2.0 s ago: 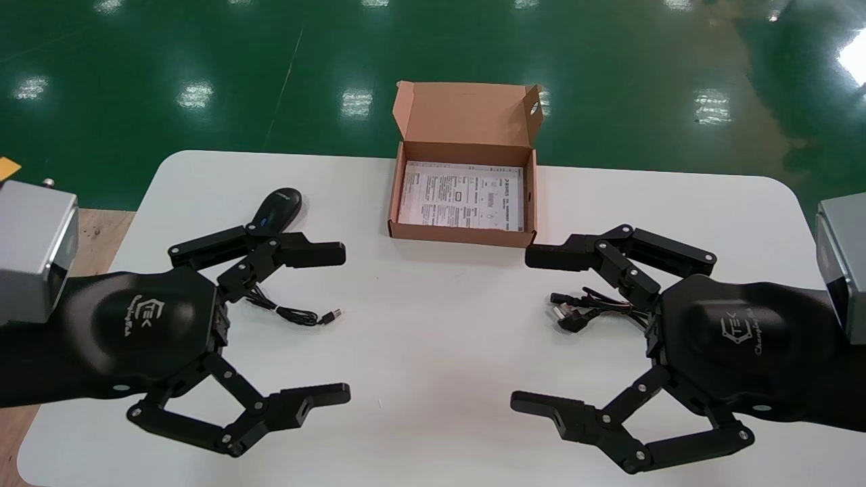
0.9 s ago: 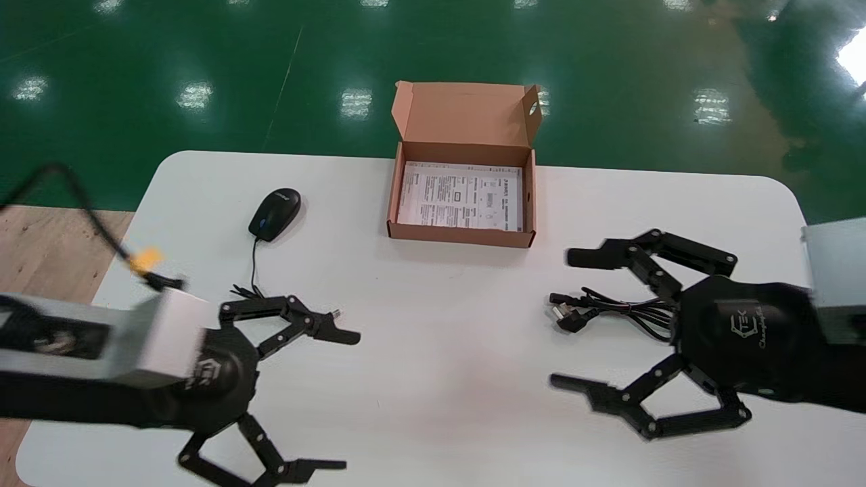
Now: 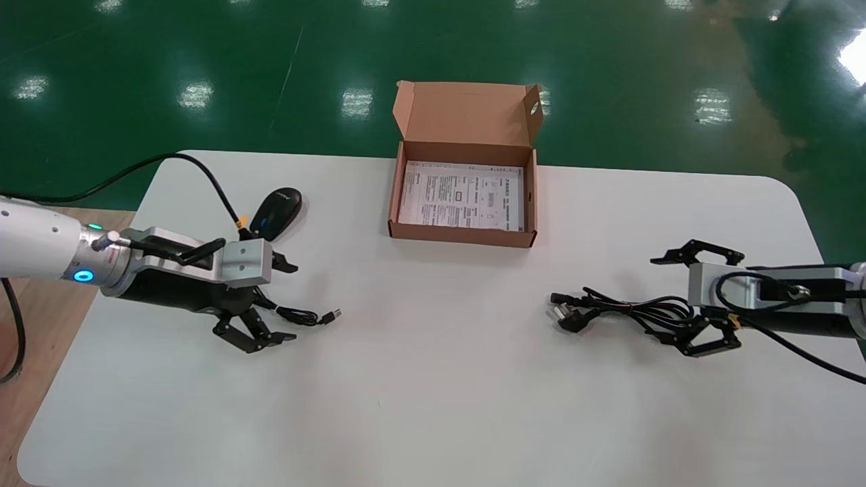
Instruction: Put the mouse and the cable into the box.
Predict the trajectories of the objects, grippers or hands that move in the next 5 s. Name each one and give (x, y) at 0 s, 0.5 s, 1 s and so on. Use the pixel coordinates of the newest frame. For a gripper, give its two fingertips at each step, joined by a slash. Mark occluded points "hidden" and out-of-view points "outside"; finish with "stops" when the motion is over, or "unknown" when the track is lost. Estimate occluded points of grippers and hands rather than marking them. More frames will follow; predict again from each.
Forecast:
black wired mouse: (276, 216) (276, 216) (276, 216) (276, 216) (275, 217) (271, 216) (261, 171) (238, 38) (246, 38) (325, 80) (402, 93)
bundled black power cable: (624, 313) (624, 313) (624, 313) (624, 312) (623, 308) (620, 280) (591, 189) (489, 143) (471, 180) (466, 203) (467, 207)
robot's left gripper: (290, 336)/(296, 282) (279, 337)/(284, 286) (273, 332)/(276, 282) (276, 329)/(279, 286) (281, 320)/(282, 295) (284, 302)/(284, 295) (252, 124)/(251, 118) outside outside outside (421, 23)/(421, 17)
robot's right gripper: (653, 320)/(657, 265) (637, 313)/(641, 261) (638, 317)/(641, 265) (636, 314)/(639, 268) (632, 305)/(634, 277) (632, 286)/(633, 277) (593, 171)/(594, 165) (494, 147)/(495, 141) (472, 180)/(474, 175) (475, 181)/(476, 173) (551, 129)/(561, 105)

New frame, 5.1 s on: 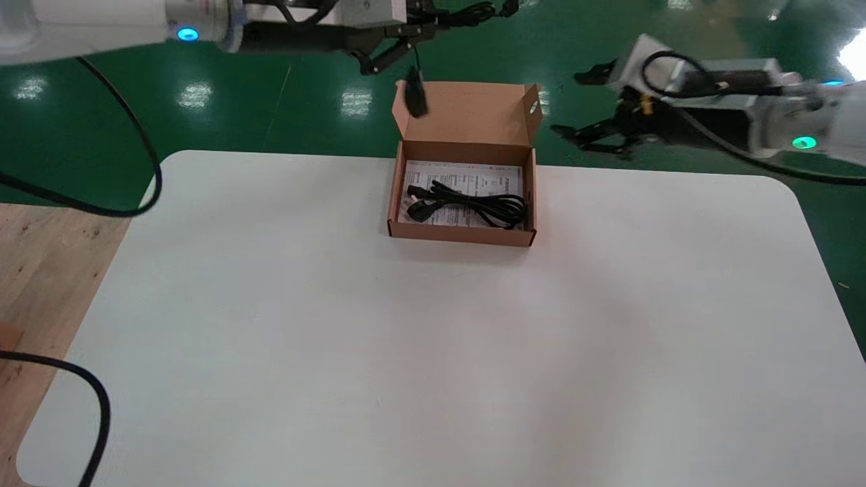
black wired mouse: (415, 92) (467, 183) (489, 177) stops
robot's left gripper: (444, 45)/(444, 39) (507, 170)/(507, 166) (450, 181)/(447, 178) (434, 179)/(429, 175) (446, 188)/(431, 176) (446, 199)/(420, 173) (419, 221)/(391, 175) (371, 301)/(355, 219) (326, 416)/(328, 294) (329, 405)/(330, 287) (332, 397)/(331, 282)
robot's right gripper: (577, 120)/(590, 92) (712, 128)/(744, 73) (751, 145)/(788, 80) (747, 156)/(781, 90) (711, 161)/(745, 96) (644, 185)/(674, 121) (590, 228)/(615, 158) (549, 304)/(566, 216) (532, 391)/(538, 275) (533, 381)/(541, 269) (534, 376)/(542, 266)

